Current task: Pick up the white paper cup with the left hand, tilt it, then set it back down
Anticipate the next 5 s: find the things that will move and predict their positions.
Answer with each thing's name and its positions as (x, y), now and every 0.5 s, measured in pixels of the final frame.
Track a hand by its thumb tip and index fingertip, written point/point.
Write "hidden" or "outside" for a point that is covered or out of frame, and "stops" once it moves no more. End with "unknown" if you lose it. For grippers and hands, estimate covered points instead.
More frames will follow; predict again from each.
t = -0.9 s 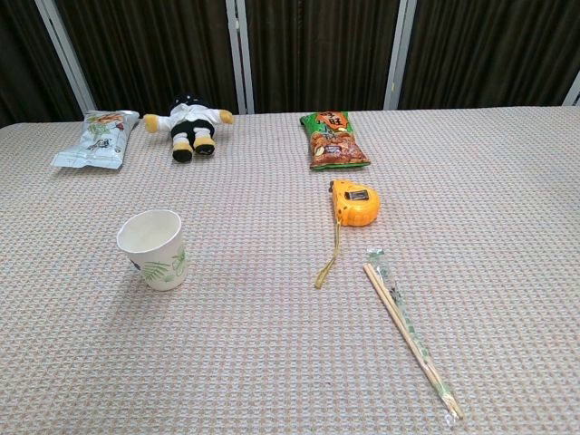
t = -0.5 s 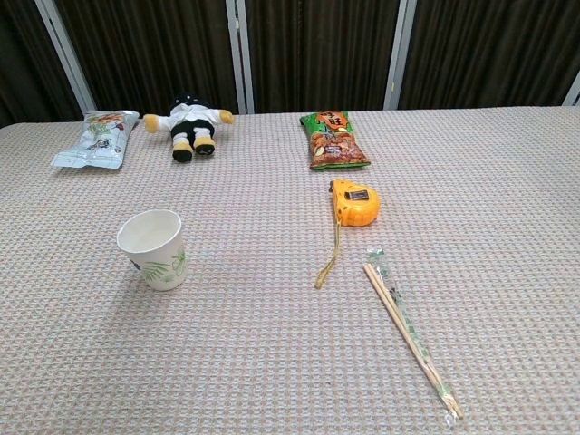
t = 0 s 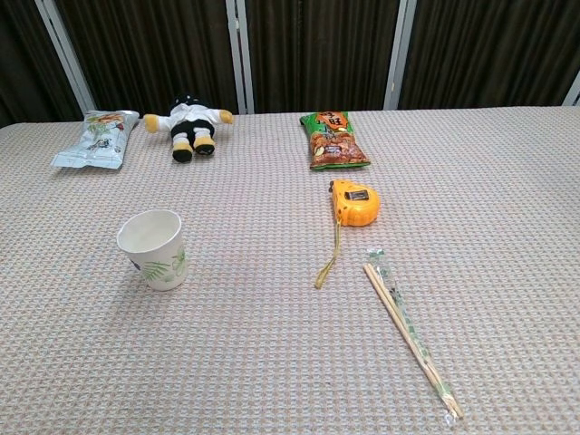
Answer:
white paper cup: (155, 250) (155, 250) (155, 250) (157, 252) (184, 240) (161, 245) (141, 244) (138, 245) (136, 249) (153, 240) (188, 224)
left robot hand: outside (39, 254)/(78, 161) (119, 261)/(153, 186) (147, 263)/(167, 212) (179, 248)/(188, 202) (150, 258)/(159, 214) (125, 263)/(142, 198) (130, 266)/(152, 208) (147, 273)/(163, 230) (172, 260)/(179, 219) (209, 233)/(204, 190)

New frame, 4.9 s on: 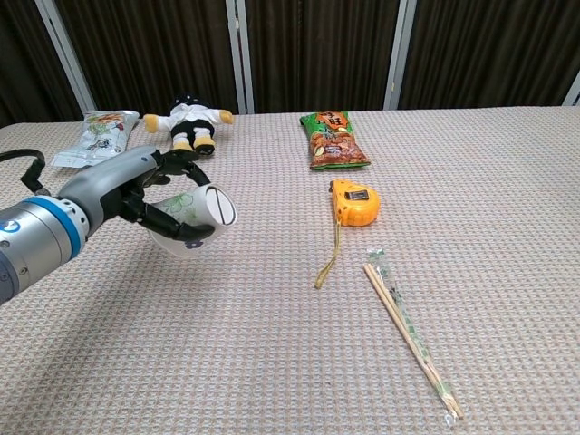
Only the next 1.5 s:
white paper cup: (191, 219) (175, 243) (158, 247) (156, 250)
left robot hand: (213, 229)/(208, 186) (191, 250)/(188, 208) (155, 258)/(163, 206) (98, 246)/(105, 162)

